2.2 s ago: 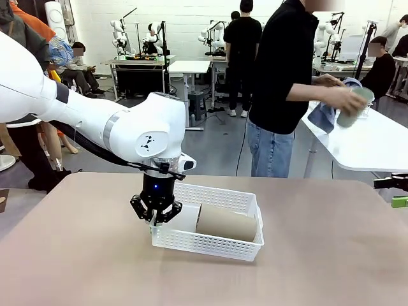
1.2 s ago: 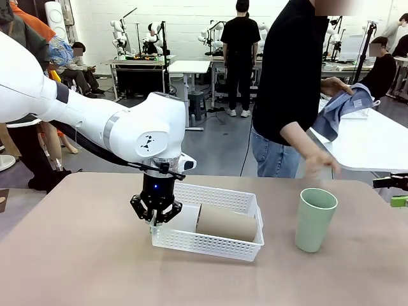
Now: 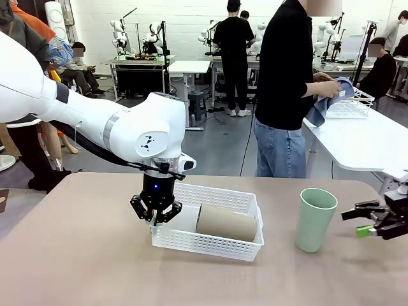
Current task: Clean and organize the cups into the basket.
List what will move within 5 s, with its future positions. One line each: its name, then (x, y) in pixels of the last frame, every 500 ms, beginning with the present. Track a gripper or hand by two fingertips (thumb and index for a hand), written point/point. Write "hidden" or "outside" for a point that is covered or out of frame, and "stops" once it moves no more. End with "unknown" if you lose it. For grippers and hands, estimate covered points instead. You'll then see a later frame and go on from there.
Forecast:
light green cup: (315, 219) (315, 219) (315, 219) (315, 219) (314, 220) (313, 220) (312, 220) (311, 220) (309, 219) (331, 187) (349, 162)
blue cloth: (329, 100) (339, 99) (348, 99) (353, 98) (347, 93) (350, 86) (346, 85) stops
hand on the left: (336, 82)/(341, 89) (342, 78)/(348, 83) (349, 74)/(354, 77) (353, 71)/(360, 73) (348, 66)/(355, 71) (341, 62)/(348, 68) (340, 62)/(349, 66) (340, 61)/(350, 66) (343, 64)/(353, 71) stops
hand on the right: (335, 80)/(331, 85) (339, 77)/(338, 80) (342, 73)/(345, 75) (341, 76)/(346, 78) (333, 82)/(336, 86) (335, 65)/(339, 69) outside outside outside outside outside
robot's right gripper: (342, 218)/(356, 233) (329, 223)/(342, 238) (323, 220)/(338, 238) (319, 219)/(335, 239) (313, 221)/(330, 241) (307, 221)/(324, 241) (300, 221)/(316, 240) (296, 226)/(305, 238) (295, 223)/(309, 239) (313, 200)/(322, 212) (333, 174)/(340, 182)

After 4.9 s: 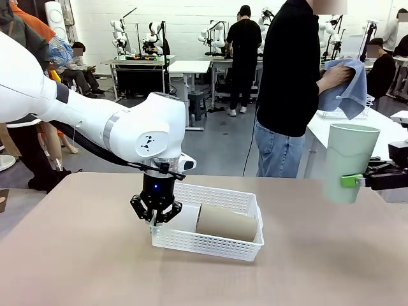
light green cup: (349, 162) (349, 164) (329, 165) (278, 172) (258, 176) (239, 181) (230, 190) (227, 194) (227, 200) (226, 205) (225, 210)
blue cloth: (345, 87) (346, 88) (345, 88) (343, 88) hidden (347, 93) (341, 97) (338, 98) (338, 100) stops
robot's right gripper: (332, 174)/(340, 182) (333, 175)/(340, 183) (320, 174)/(325, 183) (282, 184)/(281, 195) (267, 179)/(268, 194) (247, 184)/(248, 199) (238, 192)/(241, 207) (234, 197)/(237, 211) (234, 200)/(237, 214) stops

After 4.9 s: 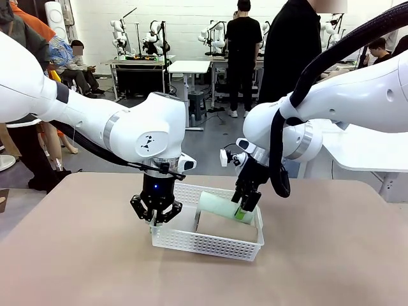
brown cup: hidden hidden (330, 75) (333, 80) (337, 95) (334, 157) (328, 201) (321, 214) stops
blue cloth: (338, 102) (340, 103) (344, 97) (344, 96) (344, 98) (340, 101) (337, 102) (334, 101) (325, 98) (318, 95) (319, 96)
hand on the left: (341, 69)/(351, 73) outside (355, 66)/(365, 71) (352, 69)/(361, 73) (349, 83)/(358, 91) (342, 134)/(338, 149) (336, 171)/(317, 186) (336, 163)/(309, 168) (343, 75)/(347, 81) (332, 69)/(339, 73) (340, 67)/(345, 71)
hand on the right: outside outside outside outside outside outside (350, 81)/(345, 85) (344, 79)/(341, 84) (334, 71)/(336, 76) (319, 70)/(323, 74) (323, 69)/(327, 72)
robot's right gripper: (234, 201)/(237, 217) (233, 197)/(236, 212) (256, 166)/(268, 184) (383, 170)/outside (388, 189)/(406, 207) (383, 191)/(400, 207) (384, 191)/(401, 207) (384, 191)/(401, 207) (384, 191)/(401, 207) (351, 209)/(366, 228) (338, 219)/(352, 237)

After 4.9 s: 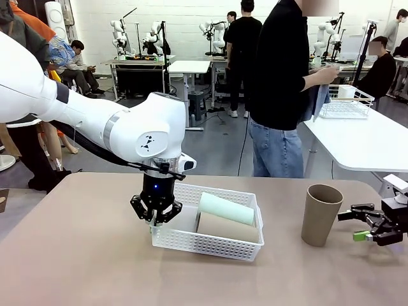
brown cup: (321, 214) (321, 214) (321, 214) (321, 214) (321, 214) (321, 214) (321, 214) (319, 214) (319, 213) (324, 188) (331, 155)
blue cloth: (315, 96) (335, 98) (359, 99) (379, 108) (368, 131) (367, 136) (369, 136) (369, 136) (373, 132) (375, 137) (377, 141)
hand on the left: (334, 68)/(339, 71) (365, 65)/(370, 69) (394, 64)/(398, 68) (390, 89)/(394, 97) (374, 124)/(376, 134) (392, 137)/(390, 147) (402, 138)/(404, 145) (375, 130)/(380, 138) (379, 116)/(381, 127) (388, 127)/(395, 133) (376, 132)/(383, 137)
hand on the right: (321, 69)/(324, 72) (335, 71)/(338, 71) (352, 71)/(354, 67) (356, 78)/(357, 79) (347, 104)/(345, 108) outside outside (348, 120)/(357, 120) (361, 113)/(369, 115) (356, 131)/(361, 132) outside
robot's right gripper: (339, 218)/(353, 236) (334, 219)/(347, 237) (328, 211)/(340, 231) (325, 211)/(338, 230) (320, 214)/(332, 233) (314, 215)/(327, 235) (308, 217)/(321, 236) (301, 223)/(308, 234) (300, 220)/(311, 236) (303, 201)/(315, 215) (310, 162)/(321, 173)

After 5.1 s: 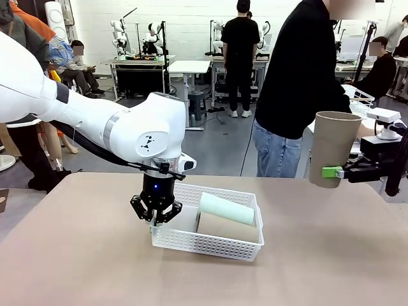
brown cup: (332, 149) (332, 150) (309, 151) (264, 163) (245, 177) (236, 185) (235, 193) (233, 196) (228, 205) stops
hand on the left: (373, 132)/(379, 138) (321, 151)/(318, 157) outside outside (317, 159)/(314, 167) (317, 162)/(314, 170) (306, 168)/(312, 173) (307, 168)/(312, 173) (307, 167)/(312, 172) stops
robot's right gripper: (310, 162)/(321, 172) (310, 163)/(321, 173) (299, 165)/(311, 177) (258, 178)/(266, 190) (247, 191)/(250, 204) (241, 197)/(242, 209) (241, 204)/(242, 216) (239, 207)/(240, 220) (240, 203)/(241, 218) (239, 199)/(241, 215) (280, 161)/(292, 181)

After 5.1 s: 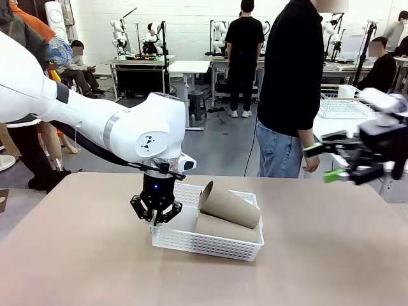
robot's right gripper: (299, 156)/(315, 178) (346, 163)/(365, 189) (345, 164)/(363, 190) (346, 163)/(363, 189) (346, 163)/(363, 189) (347, 163)/(365, 189) outside outside outside outside outside

